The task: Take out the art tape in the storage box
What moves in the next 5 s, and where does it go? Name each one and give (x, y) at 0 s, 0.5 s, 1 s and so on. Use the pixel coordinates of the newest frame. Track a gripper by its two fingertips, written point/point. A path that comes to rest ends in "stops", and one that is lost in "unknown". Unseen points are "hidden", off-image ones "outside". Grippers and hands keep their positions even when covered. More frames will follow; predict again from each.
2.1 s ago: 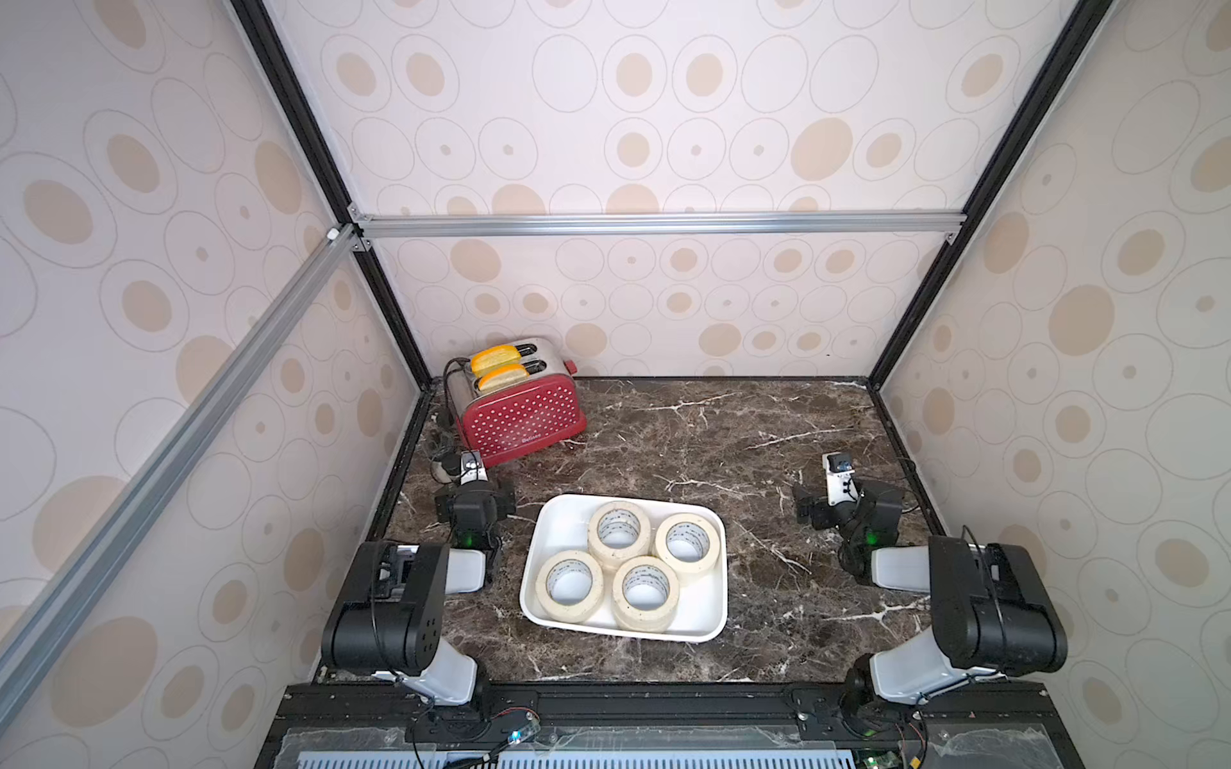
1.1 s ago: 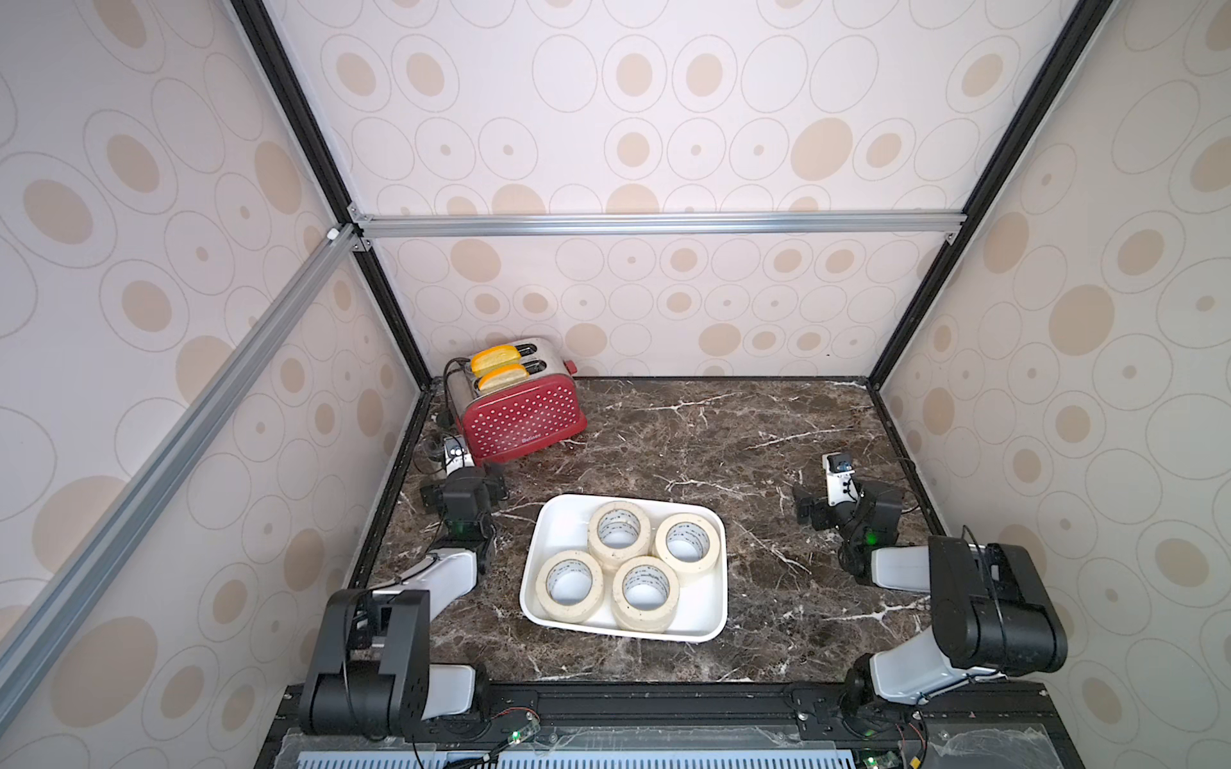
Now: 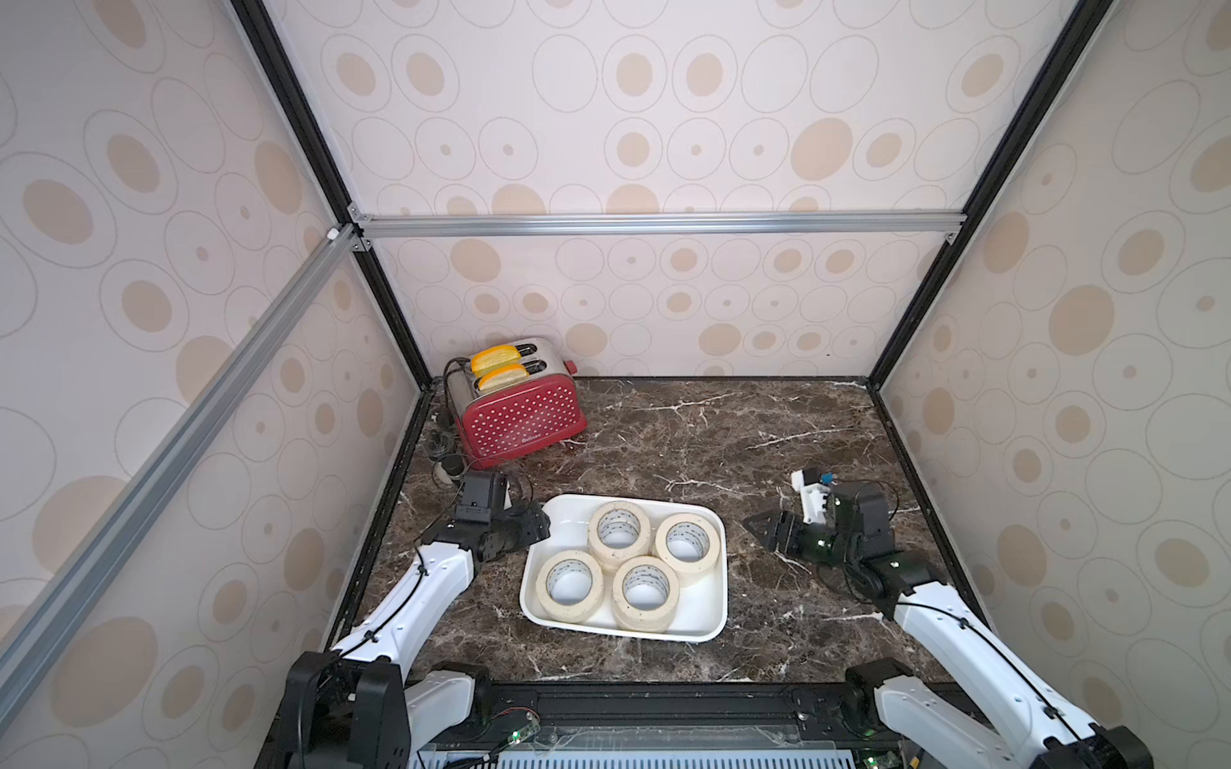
white storage tray: (623, 567) (623, 567) (631, 563) (656, 544) (668, 501) (675, 471) stops
cream masking tape roll: (569, 584) (569, 584) (577, 583) (600, 563) (618, 518) (627, 484) (627, 473) stops
cream masking tape roll: (571, 592) (571, 592) (577, 588) (600, 571) (618, 526) (627, 491) (627, 481) stops
cream masking tape roll: (646, 590) (646, 590) (652, 584) (675, 563) (687, 517) (694, 484) (692, 473) stops
cream masking tape roll: (644, 600) (644, 600) (650, 594) (673, 573) (685, 526) (690, 493) (690, 483) stops
cream masking tape roll: (619, 533) (619, 533) (621, 529) (642, 511) (656, 471) (664, 443) stops
cream masking tape roll: (687, 544) (687, 544) (690, 536) (708, 517) (719, 477) (722, 449) stops
robot's left gripper: (515, 536)/(548, 523) (533, 548)/(547, 542) (543, 546)/(548, 544) (563, 530)/(567, 528) (581, 487)/(585, 486) (591, 451)/(597, 449) (575, 446)/(595, 438) (560, 462)/(588, 452) (584, 476)/(613, 473) (591, 472)/(616, 471) (601, 475)/(619, 476)
robot's right gripper: (747, 520)/(767, 531) (725, 585)/(741, 592) (723, 578)/(726, 579) (742, 553)/(745, 554) (752, 506)/(754, 507) (753, 474)/(755, 475) (751, 464)/(758, 468) (767, 455)/(786, 463) (757, 471)/(777, 485) stops

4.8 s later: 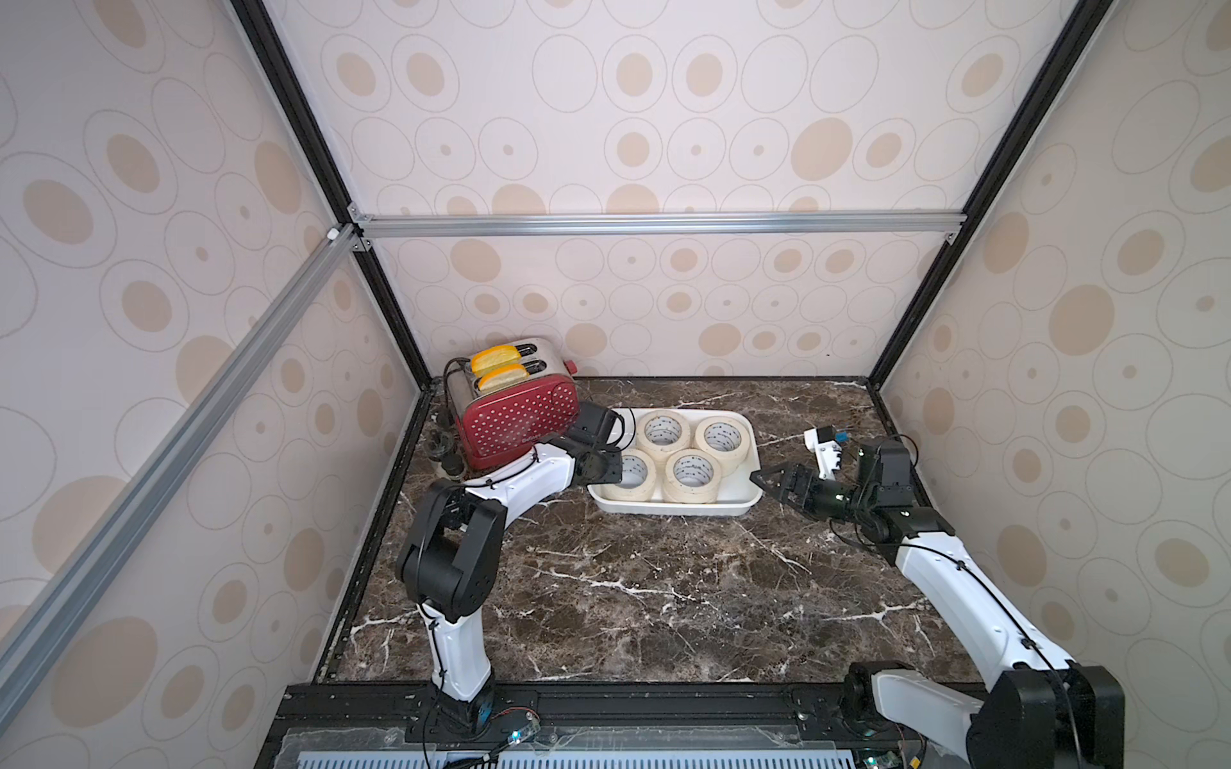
cream masking tape roll: (627, 473) (627, 473) (625, 469) (598, 500) (571, 530) (564, 544) stops
robot's left gripper: (597, 471)/(617, 470) (602, 475)/(613, 476) (598, 468)/(608, 468) (564, 472)/(574, 471) (534, 528)/(544, 527) (533, 545)/(543, 545) (534, 543)/(544, 542) (528, 520)/(555, 518) (559, 455)/(594, 456) (592, 469)/(624, 476) (600, 469)/(629, 478)
robot's right gripper: (754, 474)/(772, 492) (754, 474)/(772, 493) (754, 480)/(773, 498) (759, 490)/(782, 505) (762, 493)/(789, 506) stops

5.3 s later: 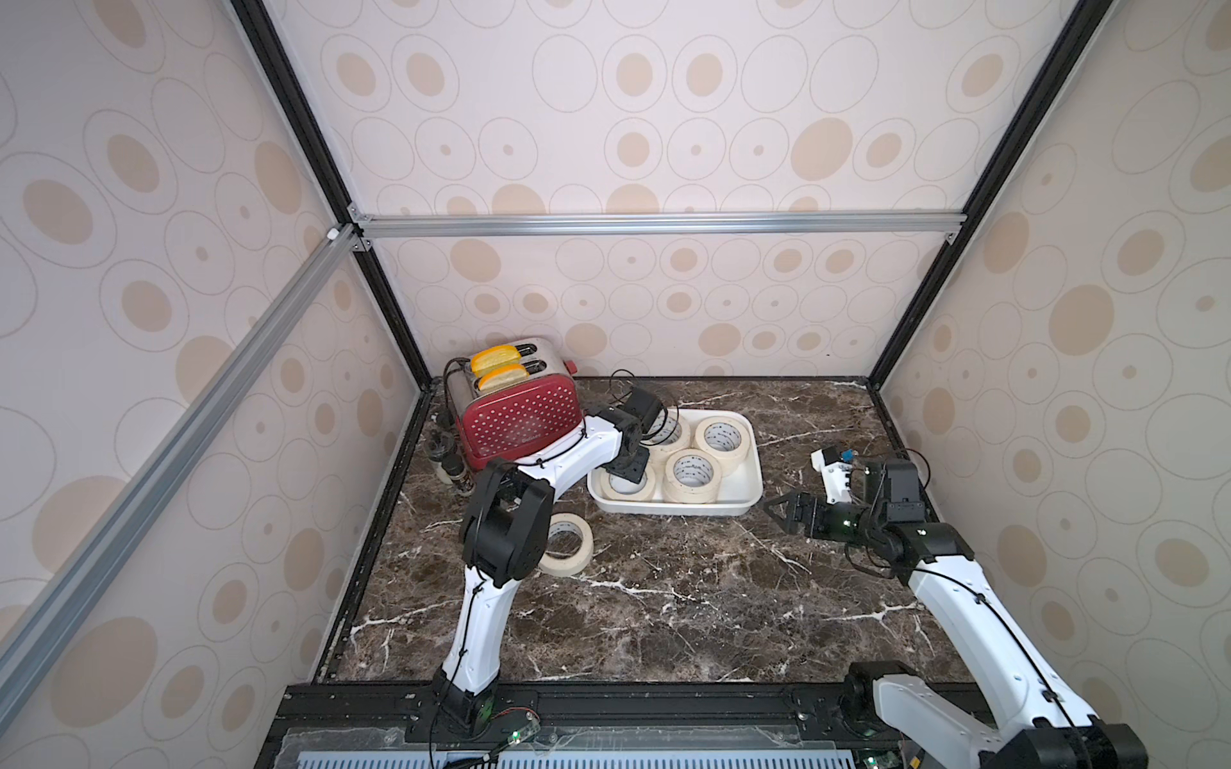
cream masking tape roll: (627, 481) (627, 481) (627, 481) (629, 481) (631, 478) (630, 474) (617, 481) (621, 520) (625, 543) stops
robot's left gripper: (604, 462)/(631, 472) (608, 463)/(629, 474) (608, 461)/(629, 472) (605, 461)/(624, 471) (609, 473)/(617, 477) (607, 464)/(616, 466) (588, 471)/(598, 473) (587, 515)/(597, 518) (599, 534)/(608, 537) stops

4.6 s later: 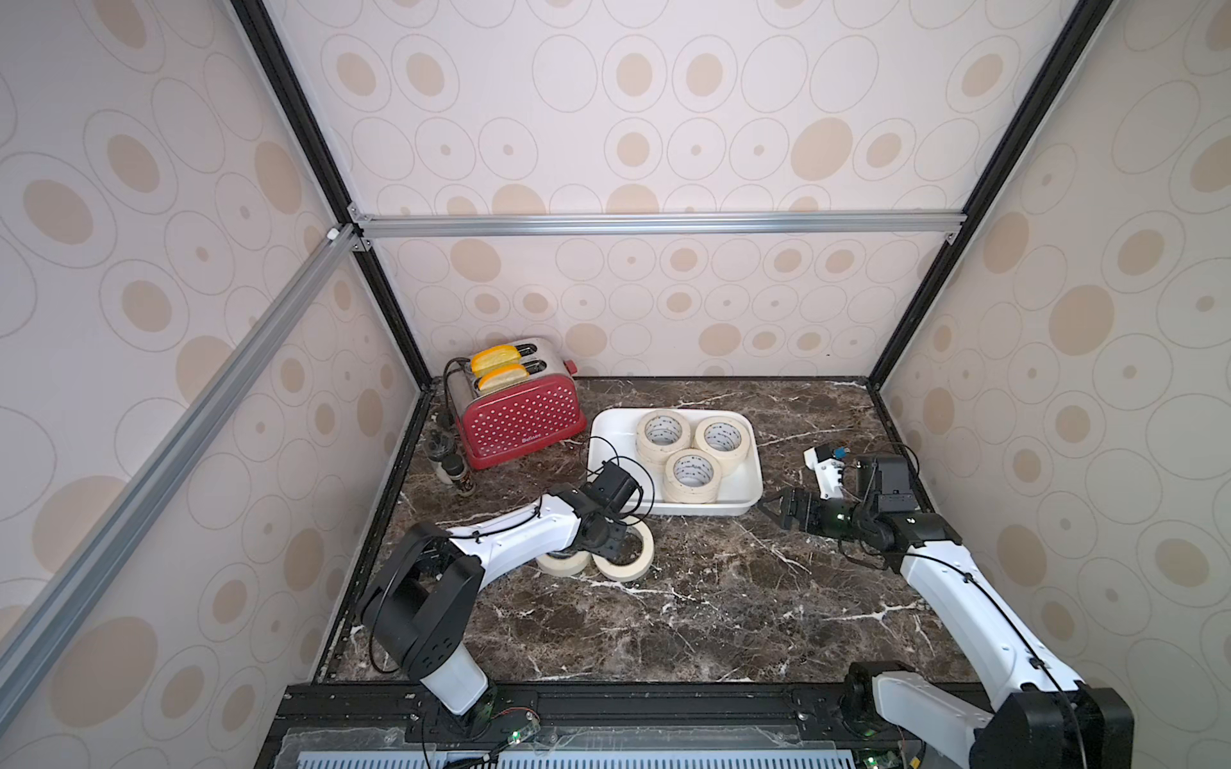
cream masking tape roll: (692, 473) (692, 473) (692, 473) (692, 473) (692, 473) (692, 473) (692, 473) (694, 473) (701, 477) (714, 502) (717, 544)
robot's left gripper: (597, 537)/(606, 540) (600, 530)/(610, 534) (598, 517)/(614, 523) (577, 491)/(617, 503) (558, 489)/(608, 504) stops
robot's right gripper: (761, 501)/(789, 513) (761, 501)/(789, 513) (761, 501)/(788, 513) (752, 484)/(774, 495) (724, 473)/(743, 485) (712, 466)/(728, 478) (708, 470)/(720, 477) (711, 472)/(718, 476) (718, 472)/(725, 475) (738, 496)/(744, 498) (737, 540)/(744, 541)

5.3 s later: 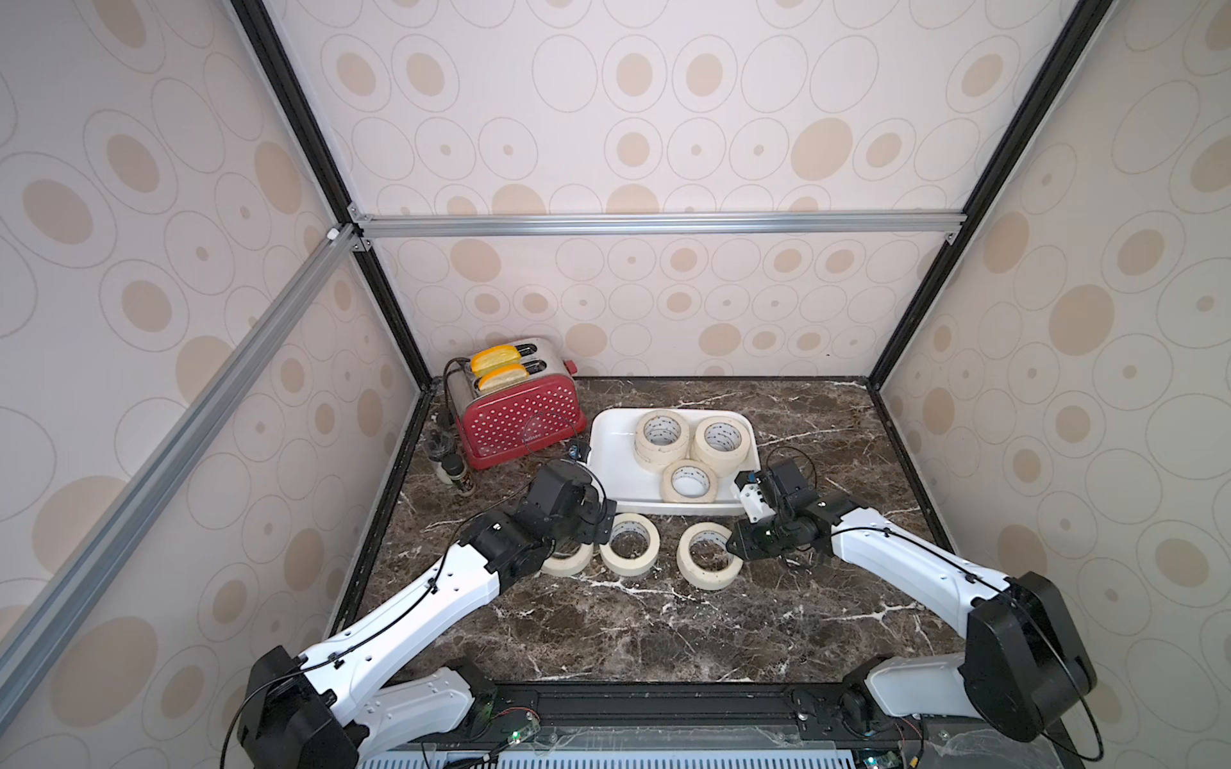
cream masking tape roll: (690, 483) (690, 483) (690, 483) (690, 483) (690, 483) (690, 483) (690, 483) (690, 483) (694, 479) (723, 473) (753, 474)
robot's right gripper: (729, 547)/(737, 547) (723, 542)/(731, 543) (716, 533)/(723, 533) (713, 536)/(724, 536) (712, 508)/(738, 508) (718, 476)/(745, 480) (705, 478)/(728, 485) (707, 484)/(715, 486) (710, 480)/(717, 482) (728, 462)/(735, 464) (776, 471)/(784, 473)

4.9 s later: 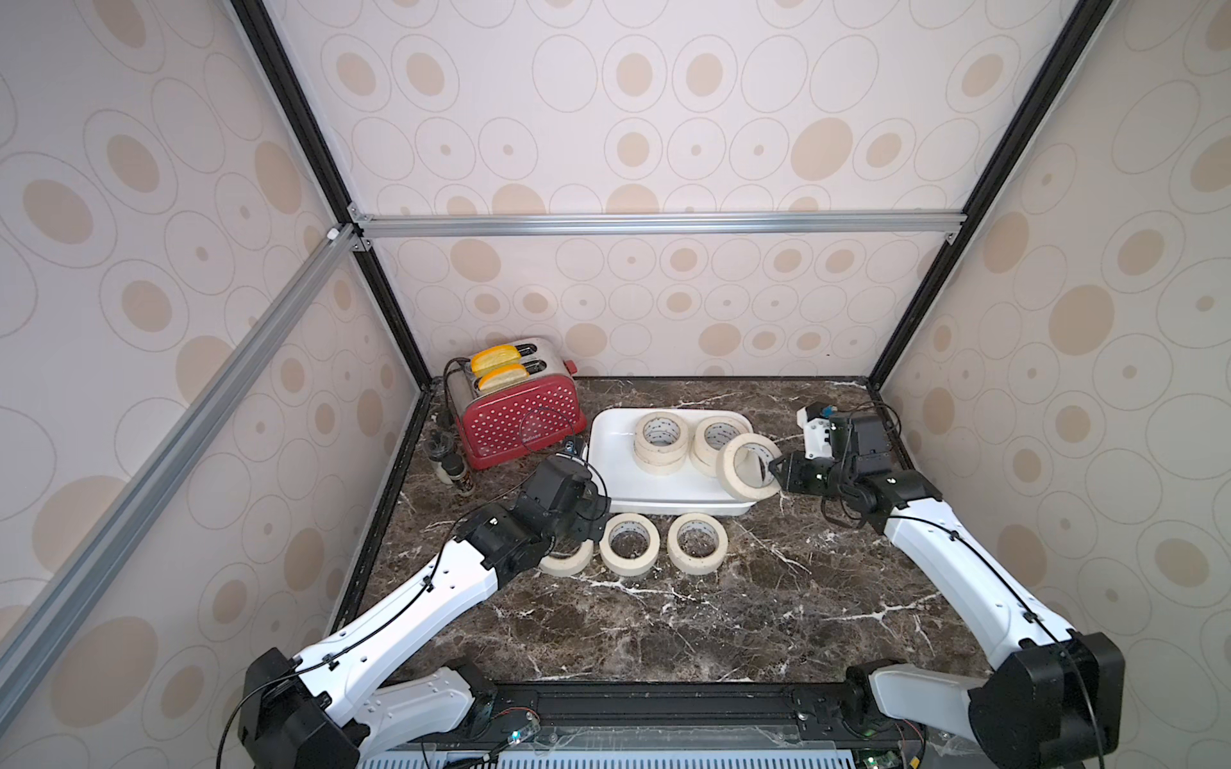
cream masking tape roll: (750, 467) (768, 520) (767, 540) stops
robot's left gripper: (549, 489)/(600, 503) (549, 489)/(600, 503) (549, 489)/(600, 503) (549, 489)/(600, 503) (550, 489)/(600, 503) (549, 489)/(600, 503) (553, 476)/(604, 489) (571, 440)/(619, 447) (608, 428)/(648, 434) (623, 428)/(654, 433) (630, 434)/(645, 435)
robot's right gripper: (770, 466)/(778, 468) (793, 519)/(802, 521) (787, 539)/(796, 542) (787, 541)/(795, 544) (783, 542)/(791, 544) (780, 537)/(791, 540) (778, 523)/(800, 530) (783, 499)/(818, 509) (778, 505)/(817, 517) (775, 504)/(811, 517) (772, 504)/(806, 520)

